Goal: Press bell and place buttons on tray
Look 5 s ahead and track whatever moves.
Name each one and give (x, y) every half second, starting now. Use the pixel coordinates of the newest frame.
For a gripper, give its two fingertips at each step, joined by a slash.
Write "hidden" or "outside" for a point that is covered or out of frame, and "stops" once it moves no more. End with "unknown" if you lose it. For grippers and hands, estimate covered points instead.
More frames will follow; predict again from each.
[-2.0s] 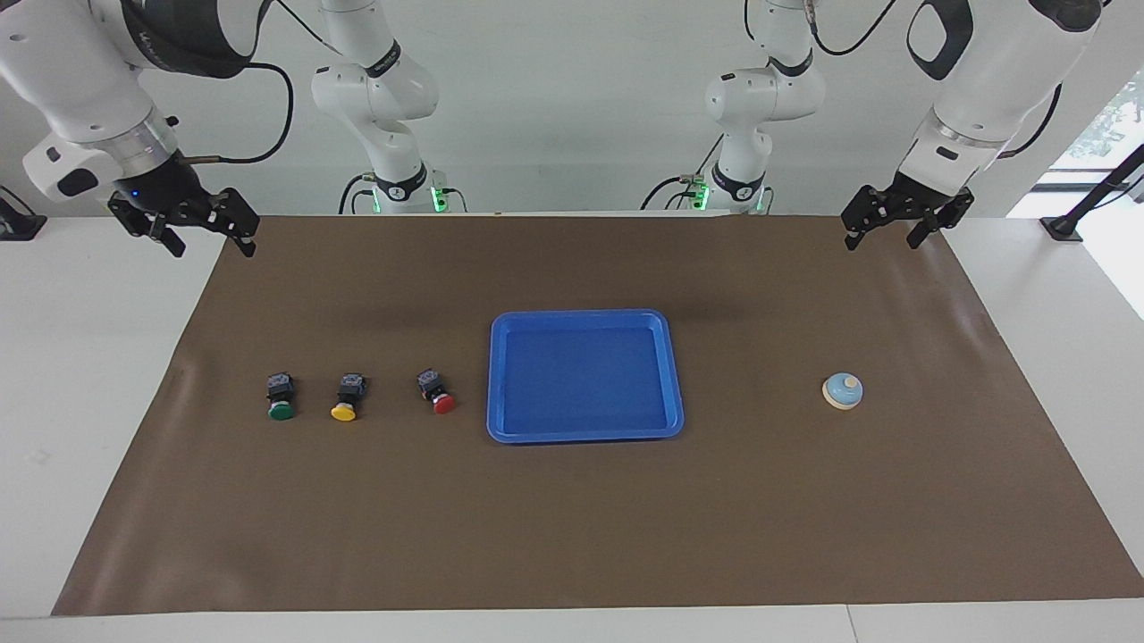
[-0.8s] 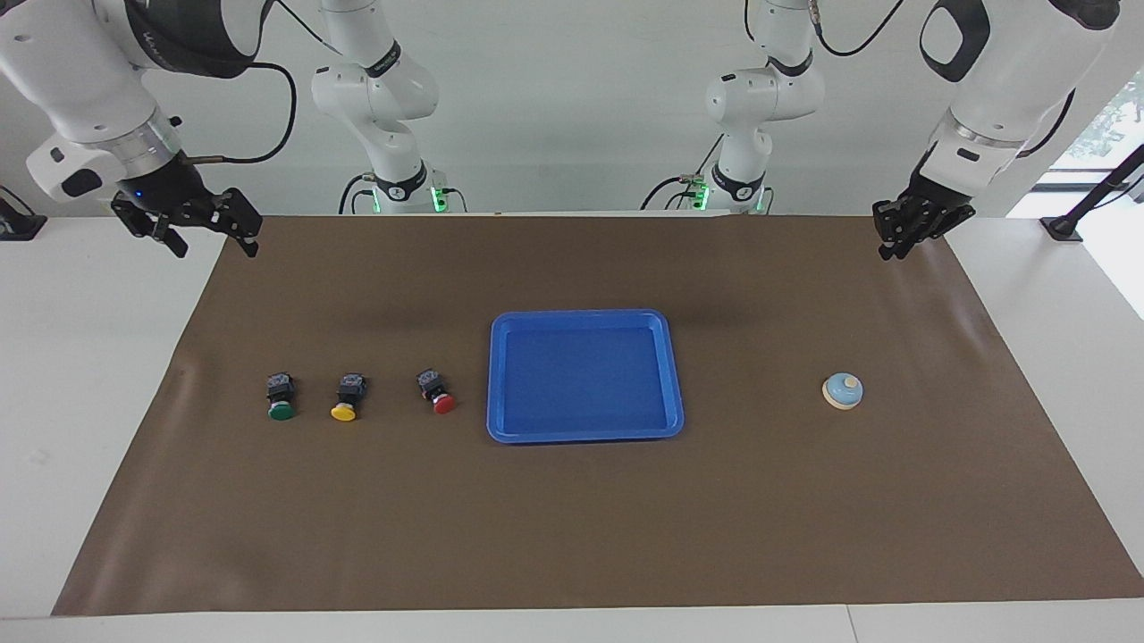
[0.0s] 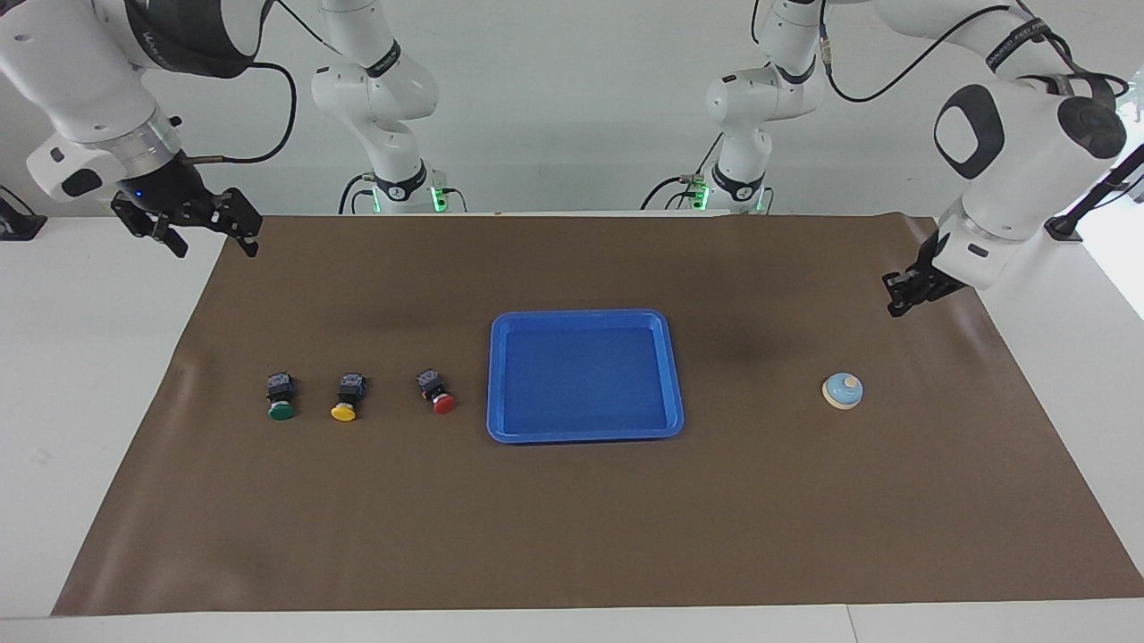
robot's left gripper: (907, 347)/(907, 347) (877, 379)/(877, 379) (858, 389)/(858, 388) (870, 362)/(881, 360) (863, 279)/(916, 274) (849, 240)/(904, 237) (843, 240)/(900, 237) (844, 236)/(902, 234) (845, 234)/(903, 231) stops
robot's right gripper: (184, 251)/(250, 251) (184, 251)/(250, 251) (184, 251)/(250, 251) (184, 251)/(250, 251) (184, 251)/(250, 251) (184, 251)/(250, 251) (171, 244)/(237, 245) (170, 333)/(230, 337) (207, 391)/(264, 380) (230, 399)/(282, 380) (249, 398)/(299, 380)

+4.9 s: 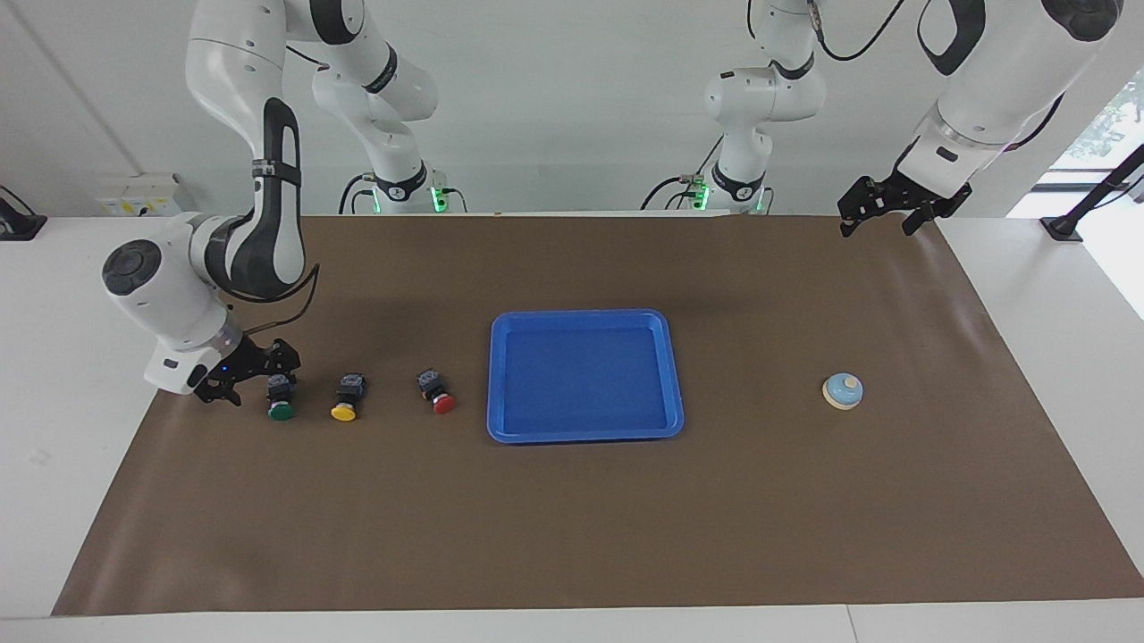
green push button: (281, 397) (281, 397) (280, 396) (296, 392) (412, 376) (502, 368) (521, 378) stops
robot's right gripper: (247, 399)/(297, 380) (262, 395)/(307, 380) (272, 393)/(294, 388) (324, 380)/(346, 381) (458, 361)/(480, 363) (513, 366)/(534, 367) (468, 361)/(518, 366) (356, 370)/(408, 358) (316, 383)/(366, 375) (311, 380)/(360, 376) (323, 384)/(370, 381)

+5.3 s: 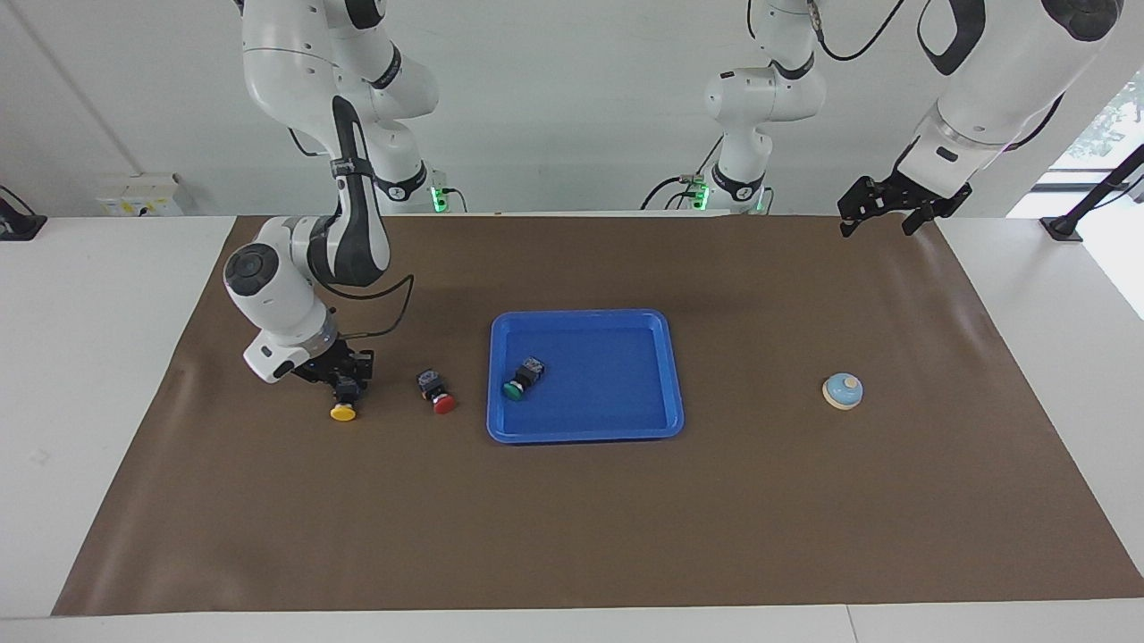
yellow push button: (347, 398) (397, 389) (494, 382) (544, 394) (552, 407) stops
red push button: (436, 391) (436, 391) (436, 391) (436, 391) (436, 391) (436, 391) (436, 391) (436, 391) (437, 390) (448, 382) (499, 366)
robot's right gripper: (337, 386)/(363, 385) (381, 381)/(402, 381) (500, 356)/(522, 360) (550, 388)/(570, 393) (542, 385)/(574, 393) (455, 375)/(505, 382) (427, 392)/(474, 374) (408, 398)/(451, 372) (418, 397)/(445, 381) (425, 382)/(446, 374) (511, 356)/(534, 356)

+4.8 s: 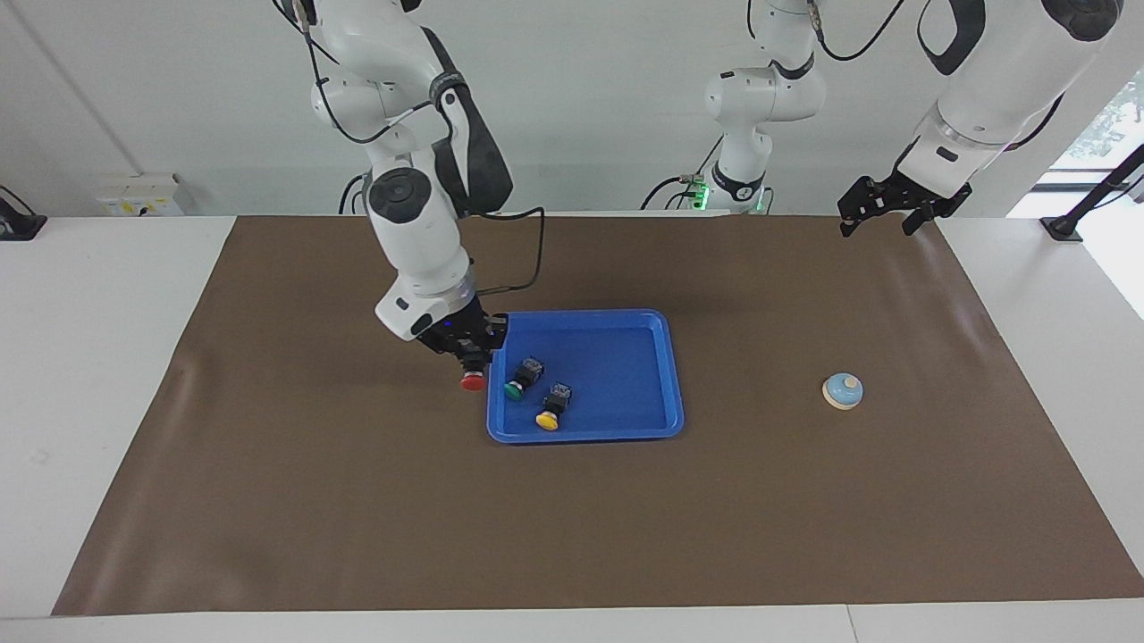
red push button: (472, 368) (539, 365) (590, 391) stops
robot's left gripper: (851, 229)/(908, 226) (851, 229)/(908, 226) (851, 229)/(908, 226) (851, 229)/(908, 226) (851, 229)/(908, 226) (850, 228)/(907, 225) (878, 278)/(893, 276) (869, 375)/(869, 375) (854, 393)/(855, 393) (867, 386)/(874, 384) (867, 301)/(917, 294)
robot's right gripper: (462, 361)/(485, 360) (570, 365)/(592, 367) (573, 368)/(608, 371) (504, 369)/(557, 374) (310, 318)/(371, 316) (265, 247)/(325, 246) (245, 250)/(307, 246) (234, 250)/(297, 252) (243, 250)/(305, 253) stops

